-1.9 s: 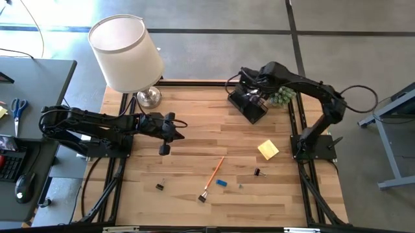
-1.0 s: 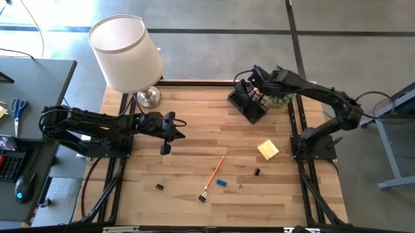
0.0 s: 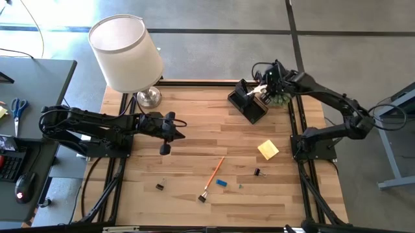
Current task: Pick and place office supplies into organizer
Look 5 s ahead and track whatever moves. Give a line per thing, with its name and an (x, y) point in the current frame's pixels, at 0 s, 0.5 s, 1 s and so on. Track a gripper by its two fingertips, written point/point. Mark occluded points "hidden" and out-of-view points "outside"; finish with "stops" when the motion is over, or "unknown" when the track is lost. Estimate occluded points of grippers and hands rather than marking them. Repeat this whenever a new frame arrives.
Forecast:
yellow-handled scissors: (253, 92) (243, 86) stops
robot's left gripper: (185, 137)/(185, 137) (185, 137)/(185, 137) (185, 137)/(185, 137) (184, 137)/(184, 137) (187, 139)/(187, 139) (183, 135)/(183, 135) (183, 151)/(183, 151) (180, 160)/(181, 162) (182, 155)/(184, 159) stops
robot's right gripper: (268, 89)/(269, 89) (263, 85)/(263, 85) (256, 93)/(256, 93) (236, 109)/(236, 109) (231, 141)/(231, 141) (238, 151)/(238, 151) (243, 162)/(243, 162) (259, 177)/(257, 169) (258, 176)/(258, 166) stops

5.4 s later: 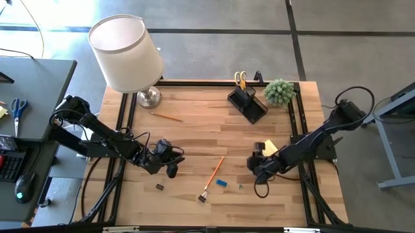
robot's left gripper: (183, 155)/(185, 158) (183, 155)/(185, 158) (184, 153)/(186, 157) (185, 153)/(187, 156) (185, 153)/(187, 156) (185, 153)/(187, 156) (185, 153)/(187, 157) (185, 157)/(186, 161) (176, 164)/(177, 164) (164, 178)/(164, 179) (158, 182)/(163, 186)
robot's right gripper: (248, 166)/(248, 159) (232, 117)/(233, 111) (234, 92)/(237, 87) (232, 92)/(235, 86) (232, 92)/(235, 87) (232, 92)/(235, 87) (235, 97)/(238, 89) (232, 113)/(234, 104) (238, 150)/(238, 142) (244, 156)/(243, 150) (244, 156)/(244, 150)

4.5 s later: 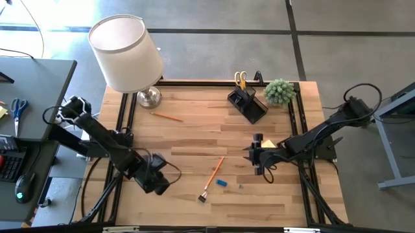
robot's left gripper: (164, 178)/(164, 179) (158, 182)/(163, 186) (156, 182)/(165, 188) (155, 184)/(160, 188) (174, 173)/(178, 177) (217, 113)/(220, 118) (230, 94)/(233, 98) (239, 93)/(242, 97) (237, 91)/(240, 95) (234, 87)/(240, 94) (232, 105)/(235, 113)
robot's right gripper: (244, 156)/(243, 150) (244, 156)/(244, 150) (244, 156)/(243, 150) (245, 155)/(245, 149) (245, 153)/(245, 148) (244, 151)/(245, 145) (247, 142)/(249, 136) (250, 142)/(251, 137) (251, 148)/(252, 142) stops

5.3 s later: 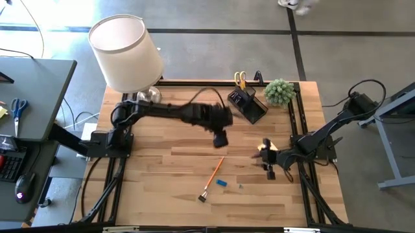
robot's left gripper: (223, 129)/(225, 135) (214, 156)/(214, 157) (206, 166)/(206, 166) (208, 172)/(208, 172) stops
robot's right gripper: (252, 164)/(251, 158) (252, 174)/(250, 168) (244, 189)/(243, 183) (241, 187)/(241, 181) (243, 186)/(244, 180) (243, 187)/(243, 183) (242, 187)/(242, 183) (242, 187)/(242, 184) (243, 190)/(243, 184) stops

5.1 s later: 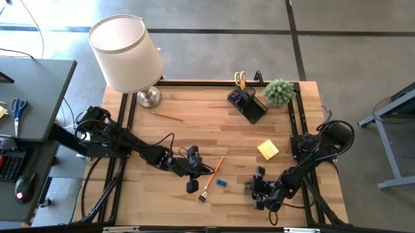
robot's left gripper: (210, 172)/(210, 172) (210, 172)/(210, 172) (211, 172)/(211, 173) (208, 184)/(208, 185) (208, 186)/(208, 186) (208, 186)/(208, 187) (207, 183)/(207, 184) (206, 182)/(205, 184) (199, 178)/(202, 188) (198, 188)/(204, 195) (198, 193)/(204, 200)
robot's right gripper: (244, 191)/(245, 184) (246, 189)/(246, 186) (235, 150)/(236, 148) (232, 103)/(233, 101) (239, 91)/(240, 89) (238, 97)/(241, 91) (236, 117)/(237, 112) (234, 158)/(232, 153) (234, 177)/(230, 170) (238, 178)/(234, 170) (236, 173)/(233, 166)

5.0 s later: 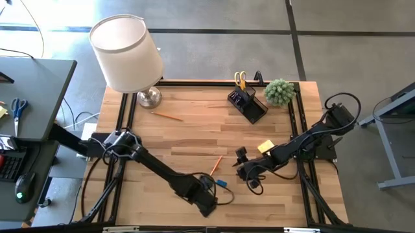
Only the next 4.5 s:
robot's left gripper: (198, 193)/(204, 200) (199, 191)/(205, 199) (208, 195)/(213, 203) (200, 191)/(209, 200) (197, 192)/(207, 202) (196, 194)/(204, 201) (193, 195)/(197, 199) (191, 185)/(194, 189) (202, 168)/(205, 174) (220, 176)/(221, 182)
robot's right gripper: (236, 173)/(233, 166) (237, 173)/(234, 167) (238, 172)/(236, 167) (239, 172)/(237, 167) (239, 172)/(236, 166) (239, 172)/(237, 166) (239, 172)/(237, 166) (239, 171)/(237, 166) (230, 170)/(228, 165) (228, 175)/(225, 170)

